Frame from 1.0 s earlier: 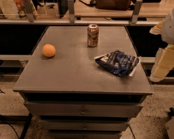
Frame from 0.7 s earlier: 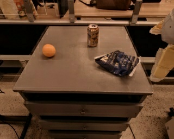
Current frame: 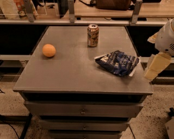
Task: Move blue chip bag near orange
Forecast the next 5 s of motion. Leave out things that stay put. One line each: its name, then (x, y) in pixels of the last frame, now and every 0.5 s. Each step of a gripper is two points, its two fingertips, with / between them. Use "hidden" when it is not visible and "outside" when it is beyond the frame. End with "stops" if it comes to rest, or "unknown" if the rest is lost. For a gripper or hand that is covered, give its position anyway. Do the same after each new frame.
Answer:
blue chip bag: (119, 63) (119, 63) (119, 63) (118, 62) (113, 60) (113, 62) (113, 62) (107, 62) (102, 62) (97, 60) (91, 58)
robot gripper: (145, 80)/(148, 40) (137, 81)/(143, 44) (128, 83)/(138, 48) (125, 79)/(132, 56) (124, 74)/(127, 64) (124, 72)/(126, 66) (124, 71)/(125, 67) (118, 71)/(119, 67) (113, 70)/(114, 66) (109, 66)/(110, 62) (104, 63)/(105, 59)

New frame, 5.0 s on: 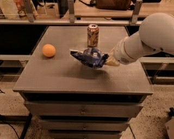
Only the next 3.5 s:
blue chip bag: (91, 58) (84, 58) (77, 57) (73, 55) (71, 53) (69, 53) (68, 53) (67, 55)
robot gripper: (104, 63)/(105, 59) (97, 62)/(99, 58) (91, 61)/(92, 57) (86, 59)/(87, 55) (84, 57)/(85, 53) (82, 56)/(83, 52) (80, 61)/(83, 50) (78, 68)/(85, 46)

